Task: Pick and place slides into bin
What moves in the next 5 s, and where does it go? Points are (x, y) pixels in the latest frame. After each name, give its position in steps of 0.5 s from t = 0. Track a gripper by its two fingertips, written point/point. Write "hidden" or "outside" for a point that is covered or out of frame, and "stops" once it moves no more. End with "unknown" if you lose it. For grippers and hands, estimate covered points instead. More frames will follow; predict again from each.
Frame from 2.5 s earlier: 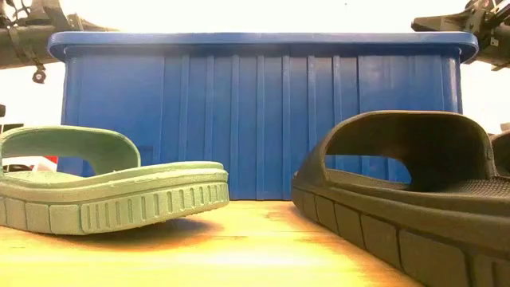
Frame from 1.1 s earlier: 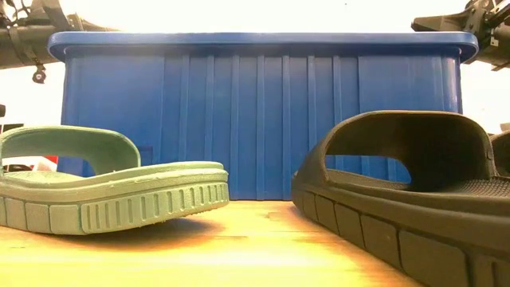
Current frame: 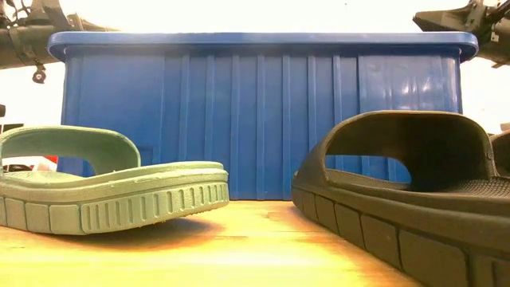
left gripper: (120, 30)/(120, 33) (117, 18)/(116, 22) (120, 22)/(112, 2) (123, 22)/(120, 24) (126, 25)/(123, 27) (123, 25)/(121, 28) stops
right gripper: (412, 18)/(415, 15) (437, 0)/(442, 0) (411, 0)/(422, 0) outside (438, 30)/(451, 33) (433, 57)/(459, 66) (414, 73)/(450, 87) (403, 91)/(446, 111) (395, 123)/(438, 142) (391, 142)/(428, 158) (390, 153)/(421, 165)

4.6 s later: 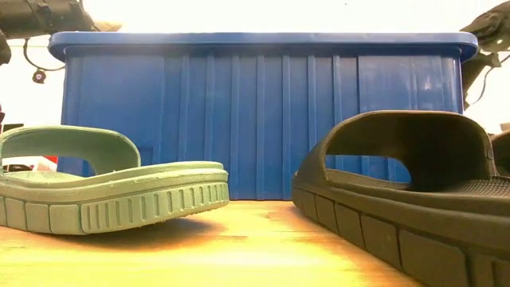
black slide sandal: hidden hidden hidden hidden hidden hidden hidden hidden hidden (357, 41) (330, 37)
right gripper: (390, 145)/(426, 161) (390, 154)/(420, 166) (393, 160)/(414, 169) (396, 166)/(409, 171) (398, 161)/(406, 164) (397, 142)/(405, 145) (397, 123)/(404, 126) (389, 91)/(395, 94) (371, 53)/(377, 56) (345, 25)/(351, 27) (318, 21)/(323, 24)

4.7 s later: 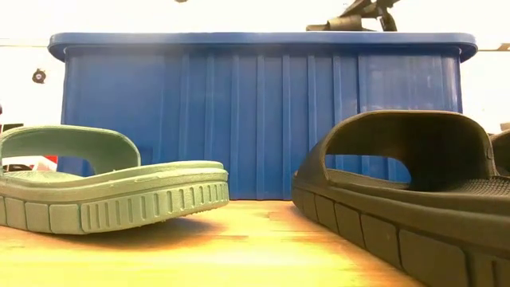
black slide sandal: (347, 35) (318, 39) (297, 37) (296, 30) (294, 24) (292, 19) (290, 15) (292, 14) (291, 14) (288, 18) (268, 33)
left gripper: outside outside (261, 0)/(257, 0) (265, 4)/(259, 1) (269, 8)/(263, 1) (273, 10)/(267, 1) (276, 11)/(271, 2) (279, 4)/(275, 3) (279, 2)/(275, 4) (273, 5)/(270, 8) (258, 16)/(255, 18)
right gripper: (335, 19)/(341, 22) (306, 22)/(311, 25) (284, 20)/(290, 22) (282, 13)/(288, 15) (282, 8)/(288, 9) (281, 3)/(287, 4) (280, 0)/(287, 0) (282, 0)/(288, 0) (282, 0)/(289, 0) (286, 1)/(292, 0) (300, 4)/(305, 0)

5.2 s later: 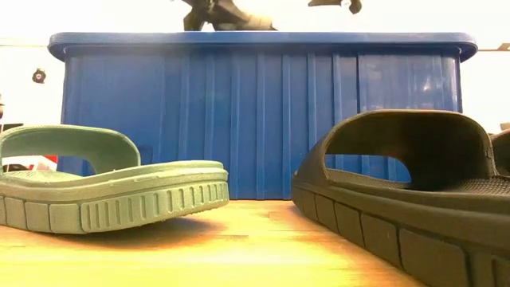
blue plastic bin: (262, 116) (262, 116) (262, 116) (262, 116) (262, 116) (258, 115) (250, 115) stops
left gripper: (250, 22)/(247, 24) (212, 51)/(208, 53) (195, 77)/(191, 78) (186, 94)/(182, 96) (181, 100)/(177, 102) (177, 98)/(173, 100) (180, 87)/(176, 89) (193, 82)/(189, 83) (200, 98)/(196, 100) (206, 107)/(202, 108) (207, 120)/(203, 121)
right gripper: (308, 5)/(313, 0) (318, 3)/(322, 0) (319, 6)/(312, 1) (319, 9)/(313, 3) (320, 10)/(313, 4) stops

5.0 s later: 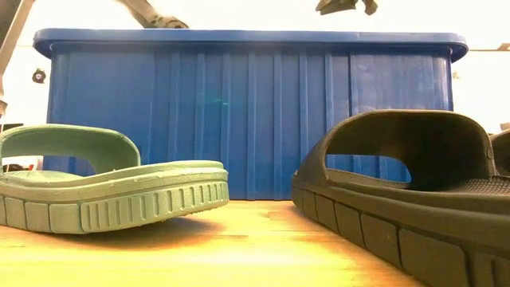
left gripper: (207, 120)/(203, 121) (209, 129)/(205, 131) (209, 128)/(205, 129) (214, 128)/(202, 130) (221, 137)/(194, 142) (223, 138)/(193, 143) (222, 124)/(193, 129) (216, 74)/(195, 78) (219, 18)/(211, 19) (222, 0)/(214, 0) (212, 0)/(206, 0)

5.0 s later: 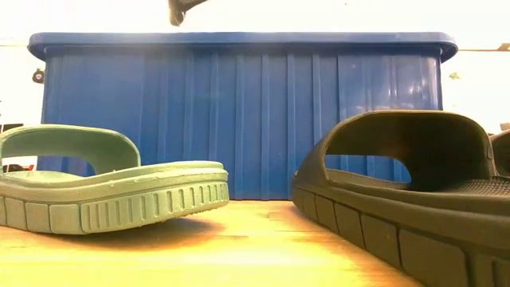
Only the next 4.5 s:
left gripper: (212, 0)/(206, 0) (203, 0)/(197, 0) (195, 0)/(188, 0) (196, 0)/(190, 0) (203, 1)/(199, 1) (204, 2)/(200, 3) (205, 4)/(201, 5) (205, 4)/(201, 5) (204, 9)/(200, 10) (204, 9)/(200, 10)
right gripper: outside outside outside (473, 68)/(484, 69) (458, 71)/(474, 81) (433, 47)/(455, 63) (386, 16)/(395, 21) (424, 70)/(445, 73) (452, 104)/(467, 108) (453, 137)/(473, 140)

